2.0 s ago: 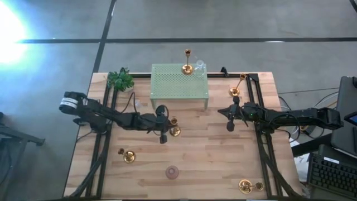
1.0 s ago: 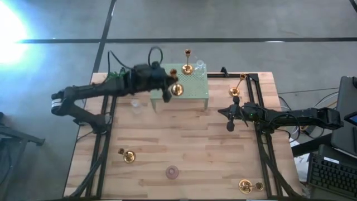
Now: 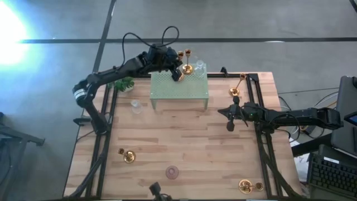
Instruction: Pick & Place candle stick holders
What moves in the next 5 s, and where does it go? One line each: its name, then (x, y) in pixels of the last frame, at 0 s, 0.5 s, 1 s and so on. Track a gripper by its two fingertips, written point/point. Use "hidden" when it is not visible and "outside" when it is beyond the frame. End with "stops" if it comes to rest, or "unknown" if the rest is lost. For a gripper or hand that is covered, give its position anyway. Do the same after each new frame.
robot's left gripper: (180, 61)/(180, 61) (182, 61)/(182, 61) (177, 63)/(177, 63) (179, 63)/(179, 63) (179, 62)/(179, 62) (180, 62)/(180, 63) (179, 62)/(180, 64) (173, 61)/(177, 67) (155, 79)/(158, 85) (137, 109)/(139, 115) (129, 129)/(131, 134)

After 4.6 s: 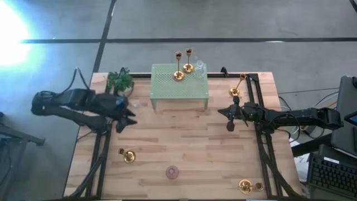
gold candlestick holder: (127, 155) (127, 155) (127, 155) (127, 155) (127, 155) (128, 154) (130, 154) (131, 153) (132, 151) (135, 149) (142, 137)
robot's left gripper: (135, 114)/(137, 120) (125, 129)/(128, 135) (112, 141)/(117, 146) (109, 152)/(112, 159) (116, 155)/(119, 161) (124, 151)/(125, 158) (125, 153)/(127, 160) (129, 150)/(130, 157) (132, 147)/(133, 153) (136, 145)/(136, 145) (141, 138)/(141, 138)

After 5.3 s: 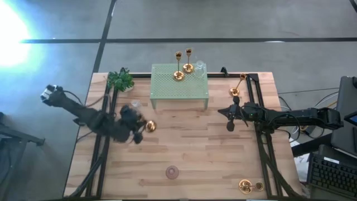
gold candlestick holder: (147, 124) (152, 90) (157, 75) (162, 59) (167, 58) (168, 60) stops
robot's left gripper: (147, 121)/(147, 121) (152, 85)/(152, 85) (160, 63)/(160, 63) (163, 57)/(163, 57) (167, 56)/(167, 56) (167, 57)/(167, 57) (168, 59)/(169, 59) (167, 59)/(167, 59) (168, 60)/(168, 60) stops

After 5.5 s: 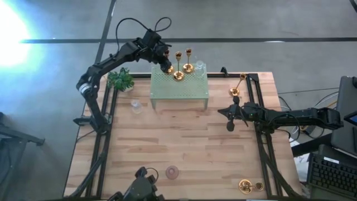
robot's left gripper: (166, 59)/(170, 63) (160, 62)/(164, 67) (143, 69)/(148, 74) (129, 85)/(135, 89) (140, 102)/(146, 106) (133, 111)/(140, 113) (130, 116)/(137, 117) (138, 114)/(145, 117) (137, 110)/(143, 112) (133, 102)/(140, 104) (134, 103)/(141, 105)

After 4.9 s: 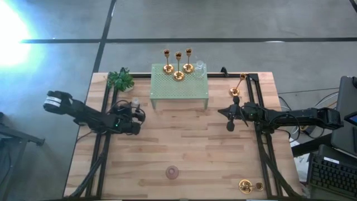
clear glass candle holder: (137, 106) (136, 106) (136, 106) (134, 103) (134, 97) (139, 92) (146, 84) (156, 73) stops
robot's left gripper: (133, 103)/(141, 105) (134, 100)/(141, 102) (136, 99)/(140, 100) (139, 99)/(142, 100) (140, 94)/(143, 96) (138, 88)/(141, 90) (148, 78)/(151, 80) (159, 70)/(161, 72) stops

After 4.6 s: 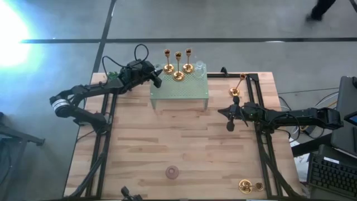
robot's left gripper: (159, 67)/(161, 69) (158, 67)/(161, 69) (156, 67)/(163, 73) (153, 65)/(160, 71) (151, 84)/(154, 91) (152, 117)/(152, 125) (151, 138)/(150, 149) (154, 147)/(151, 158) (163, 157)/(159, 167) (172, 164)/(168, 175) (176, 166)/(172, 177)

